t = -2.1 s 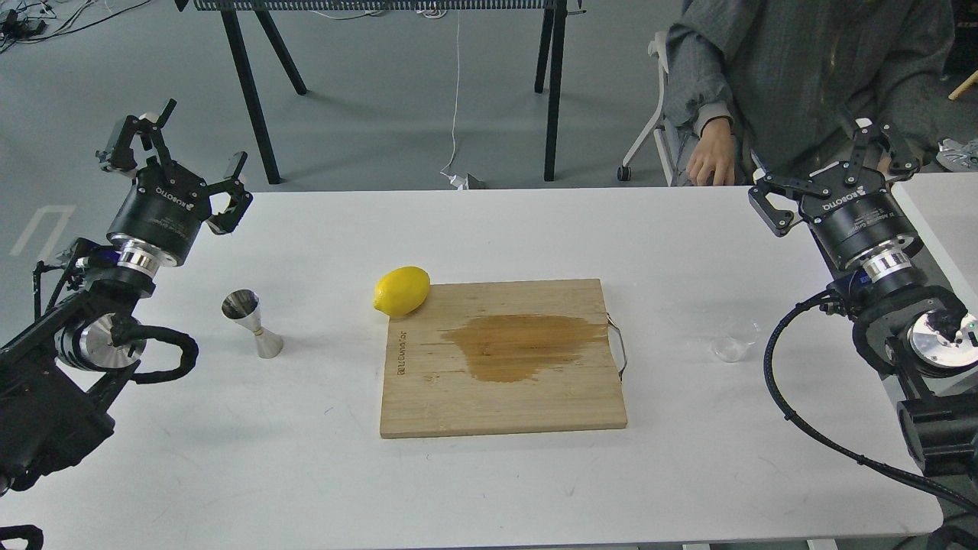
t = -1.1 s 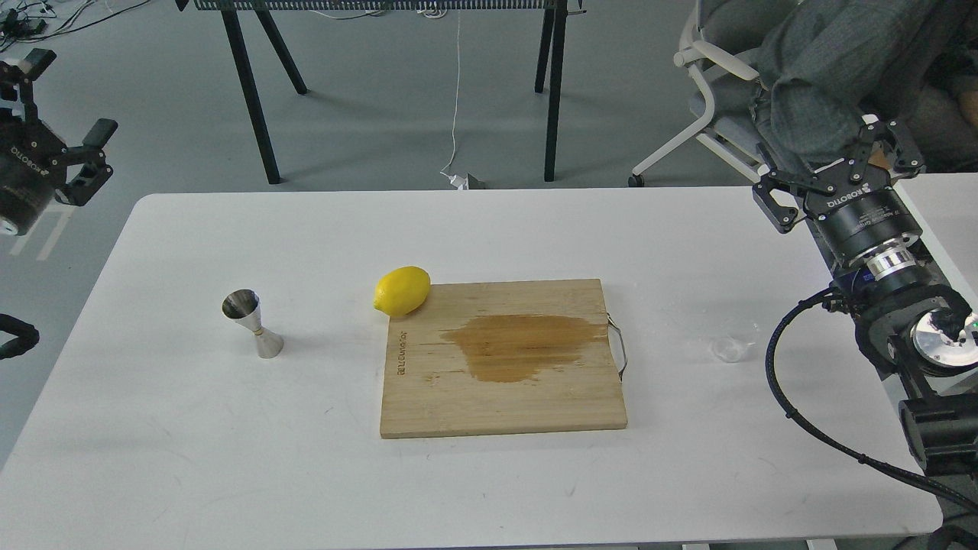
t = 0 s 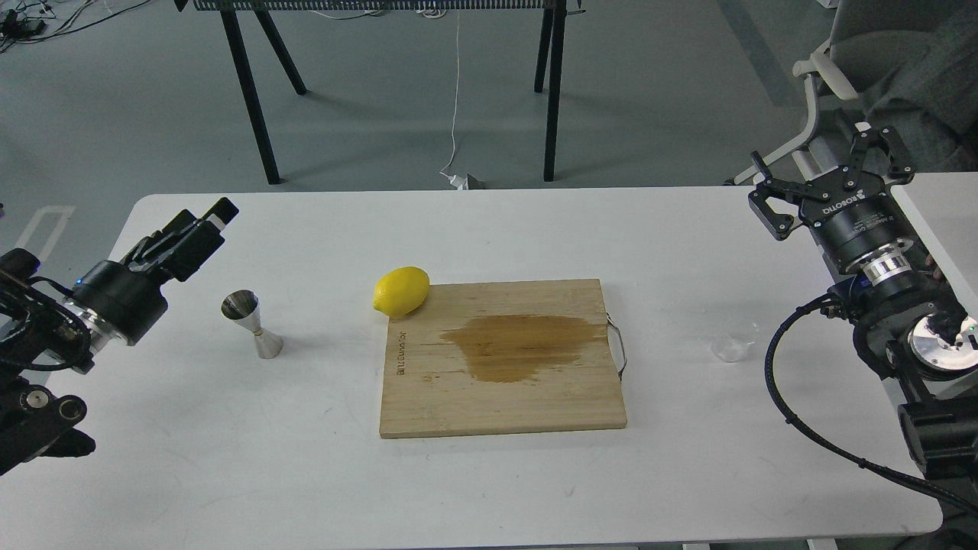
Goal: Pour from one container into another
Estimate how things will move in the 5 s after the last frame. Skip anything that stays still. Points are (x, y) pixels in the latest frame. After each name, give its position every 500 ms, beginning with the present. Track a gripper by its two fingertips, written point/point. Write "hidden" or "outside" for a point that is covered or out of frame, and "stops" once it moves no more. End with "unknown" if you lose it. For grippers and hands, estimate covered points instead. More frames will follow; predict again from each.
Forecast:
robot's left gripper: (227, 201)/(189, 209) (258, 259)/(214, 258) (239, 284)/(193, 283) (237, 316)/(190, 315) (255, 340)/(209, 339) (262, 345)/(215, 347) (280, 336)/(233, 336) (287, 326)/(241, 326) (298, 314)/(254, 315) (291, 317)/(266, 317) (285, 317)/(272, 317)

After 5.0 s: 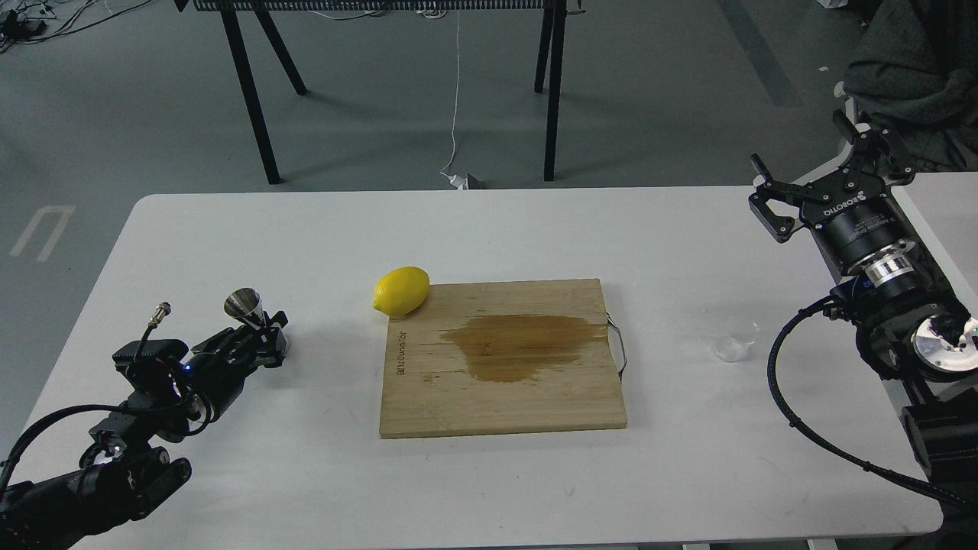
steel jigger: (257, 322) (257, 297) (297, 188) (432, 181) (511, 255) (501, 295) (470, 309) (464, 319) (484, 330) (489, 333) (491, 335)
robot's left gripper: (285, 317)/(272, 317) (283, 297)/(275, 296) (318, 183)/(310, 182) (471, 183)/(465, 181) (555, 269)/(549, 266) (517, 290)/(512, 287) (489, 316)/(483, 313) (484, 316)/(477, 312) (516, 331)/(497, 320) (529, 338)/(496, 317) (533, 344)/(499, 323)
robot's right gripper: (840, 112)/(762, 152) (839, 114)/(762, 153) (841, 112)/(763, 151) (842, 106)/(764, 146) (844, 107)/(766, 146) (855, 58)/(772, 102) (856, 51)/(773, 96) (854, 56)/(772, 101) (854, 61)/(772, 105) stops

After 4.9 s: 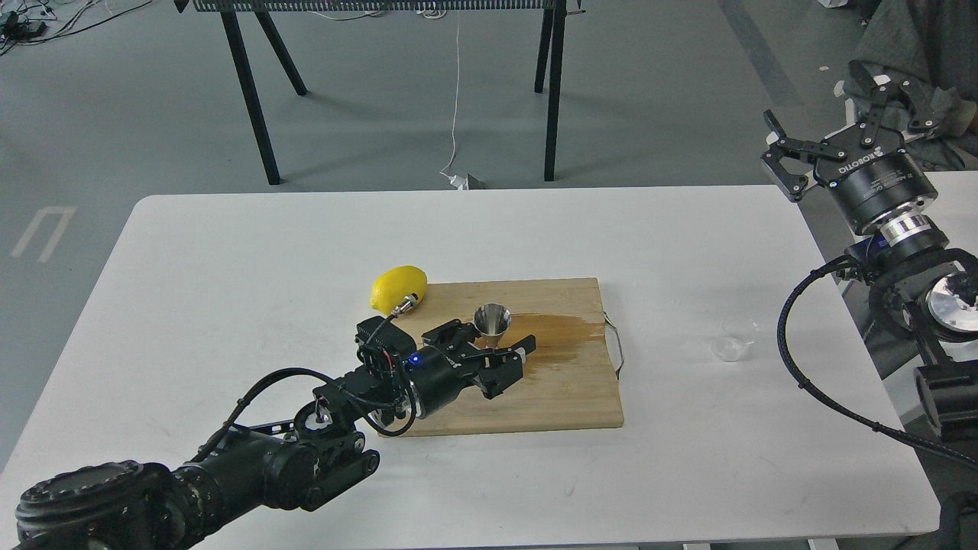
robot's left gripper: (533, 344)/(499, 322) (533, 342)/(498, 321) (532, 348)/(497, 327) (520, 348)/(486, 328) (505, 350)/(471, 331) (475, 352)/(441, 333) (399, 319)/(371, 317) (338, 218)/(335, 252) (85, 95)/(152, 148) (82, 115)/(157, 160) (88, 120)/(163, 165)
robot's right gripper: (858, 65)/(776, 108) (858, 66)/(776, 109) (858, 66)/(776, 109) (857, 67)/(775, 110) (857, 67)/(775, 110) (856, 67)/(775, 110) (878, 57)/(791, 98) (922, 87)/(834, 107) (938, 219)/(860, 221) (857, 339)/(792, 340) (810, 352)/(748, 361)

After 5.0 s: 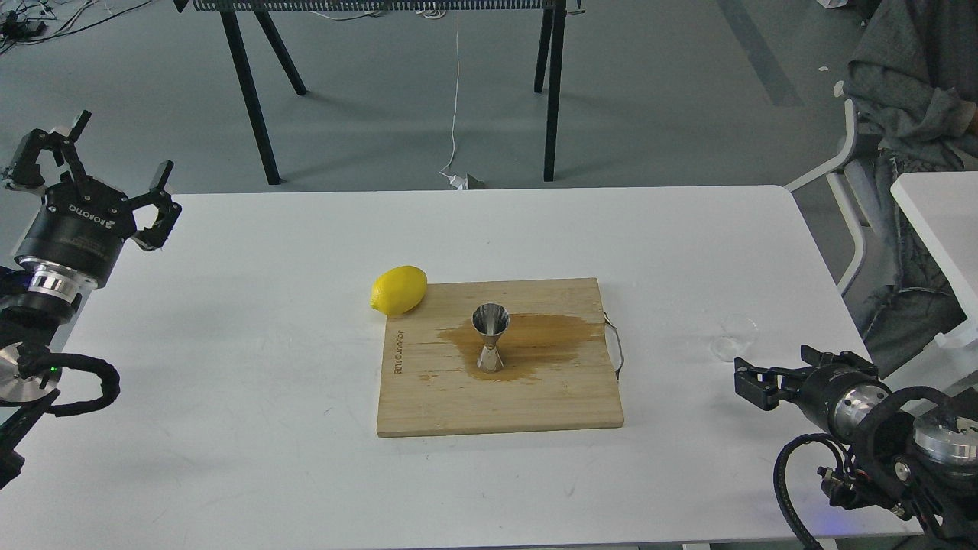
small clear glass beaker: (733, 342) (733, 342) (733, 342) (733, 342) (733, 342) (733, 342) (733, 340) (731, 334) (725, 317) (686, 289) (614, 260)
robot's left gripper: (88, 120)/(163, 165) (92, 125)/(166, 170) (91, 132)/(165, 177) (91, 134)/(165, 178) (91, 138)/(165, 183) (91, 141)/(165, 186) (92, 142)/(165, 187) (92, 146)/(165, 190) (89, 148)/(162, 192) (100, 151)/(172, 195) (102, 152)/(174, 196)
robot's right gripper: (809, 352)/(747, 361) (784, 341)/(726, 355) (775, 345)/(719, 359) (774, 338)/(719, 351) (757, 336)/(714, 347) (748, 339)/(712, 349) (747, 336)/(713, 345) (744, 336)/(716, 344) (740, 331)/(713, 339) (710, 267)/(685, 284) (631, 232)/(613, 259)

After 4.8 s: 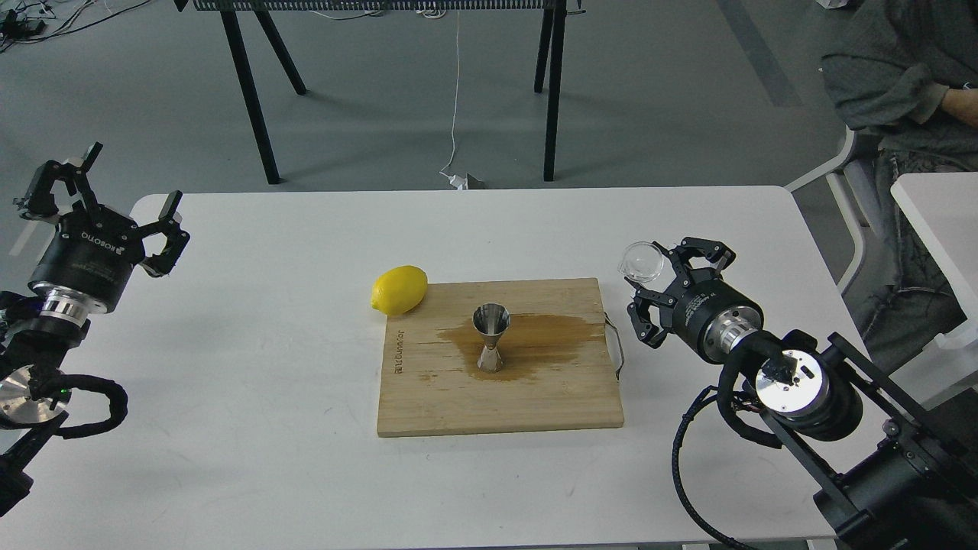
small clear glass beaker: (645, 266) (561, 249) (526, 257) (500, 270) (506, 270) (503, 270) (505, 269) (501, 276) stops
robot's left gripper: (101, 151)/(173, 195) (103, 156)/(175, 200) (98, 164)/(169, 208) (99, 163)/(170, 207) (101, 164)/(173, 207) (103, 165)/(174, 208) (109, 167)/(179, 210) stops
robot's right gripper: (660, 246)/(639, 270) (574, 217)/(563, 247) (531, 219)/(529, 248) (502, 234)/(507, 262) (506, 234)/(514, 258) (499, 235)/(511, 257) (501, 232)/(514, 252) (492, 243)/(507, 261) (488, 251)/(505, 267) stops

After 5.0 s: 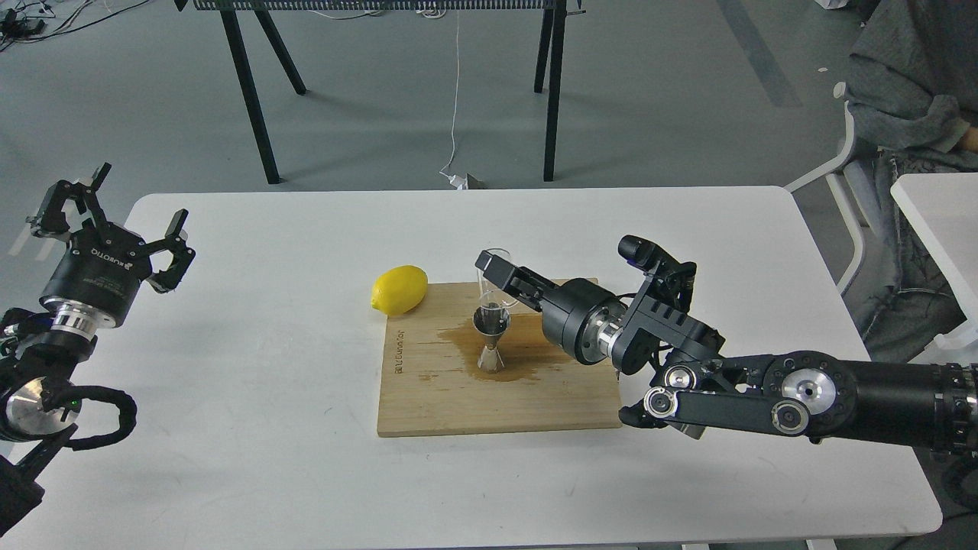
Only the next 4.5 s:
small clear glass beaker: (497, 280) (583, 262) (670, 245) (724, 284) (743, 329) (740, 345) stops
robot's right gripper: (482, 255)/(502, 266) (509, 219)/(521, 242) (668, 200)/(647, 224) (749, 280)/(720, 288) (752, 333)/(725, 336) (762, 346)/(718, 350) (774, 351)/(716, 356) (810, 330)/(743, 345) (862, 175)/(784, 218) (836, 101)/(760, 148)

